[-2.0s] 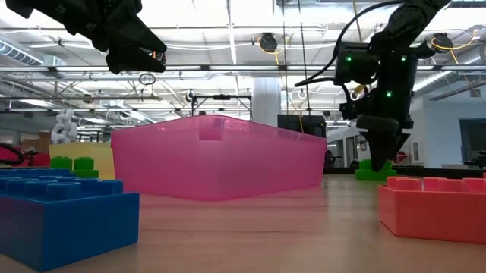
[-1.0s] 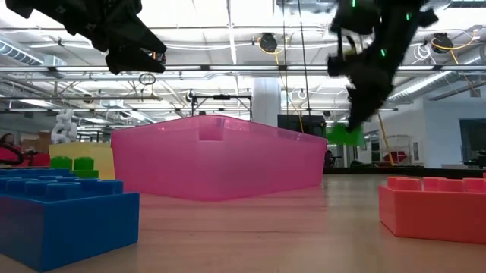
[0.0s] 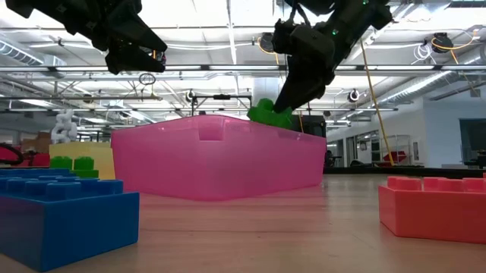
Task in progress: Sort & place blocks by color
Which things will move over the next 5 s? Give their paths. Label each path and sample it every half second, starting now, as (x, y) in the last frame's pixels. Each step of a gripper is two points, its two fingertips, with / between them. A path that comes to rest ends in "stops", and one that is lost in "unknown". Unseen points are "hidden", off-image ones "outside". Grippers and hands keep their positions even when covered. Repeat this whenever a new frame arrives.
robot's left gripper: (166, 69)/(167, 49) (166, 69)/(167, 49) (165, 69)/(166, 48) (132, 96)/(136, 72) (83, 113)/(94, 103) (53, 127)/(64, 129) (57, 140)/(71, 146) (63, 143)/(77, 148) (48, 169)/(63, 176) (49, 176)/(63, 183) (59, 175)/(71, 182)
robot's right gripper: (278, 108)/(279, 111) (278, 107)/(279, 111) (278, 106)/(281, 113) (250, 84)/(257, 88) (251, 84)/(256, 88) (257, 95)/(262, 98) (255, 92)/(261, 96) (251, 87)/(258, 92) stops

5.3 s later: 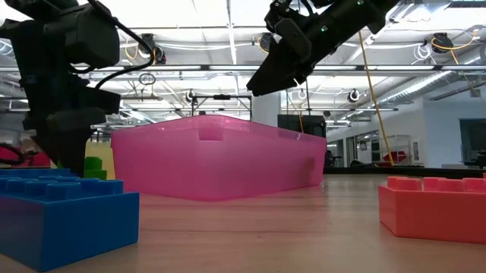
green toy block: (81, 170) (110, 126) (128, 100) hidden hidden hidden hidden hidden hidden hidden hidden
blue toy block: (38, 180) (38, 180) (38, 180) (38, 180) (38, 180) (38, 180) (38, 180) (42, 168) (67, 106) (161, 75) (220, 41)
robot's left gripper: (72, 177)/(79, 179) (97, 146)/(103, 144) (159, 89)/(162, 84) (182, 126)/(179, 124) (163, 114)/(159, 108) (72, 105)/(83, 89) (24, 161)/(46, 162) (20, 185)/(32, 194) (58, 107)/(62, 106) (151, 89)/(154, 85) (228, 40)/(229, 29)
robot's right gripper: (251, 86)/(257, 92) (253, 88)/(258, 93) (254, 89)/(259, 94) (278, 64)/(281, 73) (290, 78)/(292, 86) (283, 75)/(285, 81) (285, 57)/(285, 63) (289, 56)/(289, 63) (303, 69)/(301, 74) (344, 72)/(336, 79) (314, 11)/(304, 20)

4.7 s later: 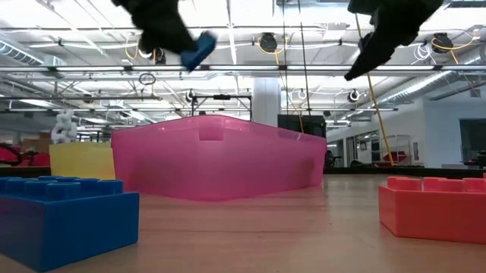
blue toy block: (198, 52) (234, 35) (245, 35) (243, 45) (243, 52) (267, 49) (349, 33) hidden hidden hidden hidden
robot's left gripper: (194, 58)/(196, 50) (235, 43)/(235, 31) (240, 51)/(239, 36) (240, 58)/(239, 43) (238, 61)/(237, 44) (232, 44)/(230, 25) (222, 35)/(219, 14) (220, 37)/(218, 21) (211, 50)/(209, 36) (205, 45)/(200, 29) (177, 21)/(163, 1)
robot's right gripper: (355, 63)/(348, 74) (301, 10)/(285, 2) (269, 35)/(256, 17) (254, 49)/(242, 33) (250, 49)/(246, 43) (271, 48)/(267, 44) (346, 14)/(339, 15) outside outside outside outside

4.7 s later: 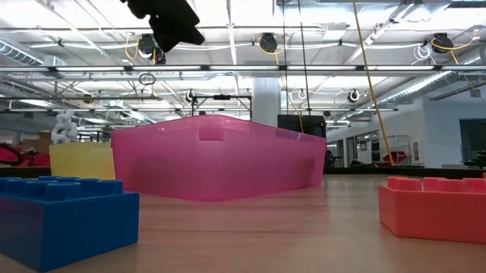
red toy block: hidden hidden hidden hidden hidden hidden hidden (382, 81) (311, 49) (271, 47) (248, 54)
robot's left gripper: (201, 40)/(196, 23) (161, 6)/outside (133, 61)/(127, 53) (158, 69)/(158, 67) (161, 72)/(160, 70) (161, 72)/(160, 70) (164, 73)/(164, 72) (206, 36)/(200, 40) (235, 18)/(228, 20) (250, 30)/(241, 39) (254, 41)/(243, 50)
robot's right gripper: outside outside (431, 82)/(426, 92) outside outside outside outside (433, 104)/(425, 114) (302, 35)/(297, 47) (271, 45)/(265, 59) (251, 56)/(246, 69)

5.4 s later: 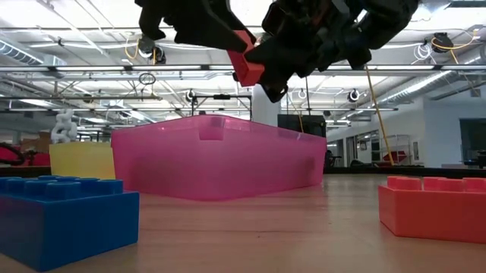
red toy block: (245, 58) (245, 63) (222, 77) hidden hidden hidden hidden hidden hidden (242, 120) (220, 115)
robot's left gripper: (254, 42)/(246, 47) (249, 46)/(243, 50) (245, 54)/(241, 57) (242, 61)/(239, 65) (200, 102)/(190, 103) (201, 117)/(187, 114) (219, 138)/(208, 138) (219, 160)/(206, 162) (216, 173)/(202, 179) (237, 136)/(232, 138) (231, 107)/(232, 109)
robot's right gripper: (249, 54)/(243, 67) (250, 51)/(242, 67) (246, 52)/(244, 57) (244, 47)/(244, 48) (245, 48)/(240, 57) (266, 38)/(257, 54) (356, 19)/(338, 36) (358, 7)/(343, 24) stops

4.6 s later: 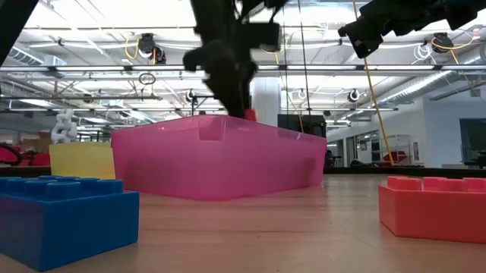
red toy block: (242, 120) (215, 113) (180, 121) hidden hidden hidden hidden hidden hidden hidden hidden
robot's left gripper: (246, 119)/(241, 121) (221, 111)/(223, 112) (177, 119)/(181, 120) (159, 139)/(163, 140) (151, 133)/(162, 135) (189, 114)/(200, 111) (209, 97)/(215, 86) (226, 54)/(229, 44) (213, 52)/(216, 42) (207, 62)/(209, 50) (207, 61)/(207, 48)
robot's right gripper: (358, 7)/(343, 24) (359, 8)/(343, 25) (363, 16)/(348, 33) (368, 32)/(353, 49) (358, 13)/(343, 30) (343, 39)/(334, 50) (325, 59)/(320, 65) (301, 85)/(303, 89) (282, 109)/(286, 109) (281, 115)/(286, 116) (284, 149)/(288, 148)

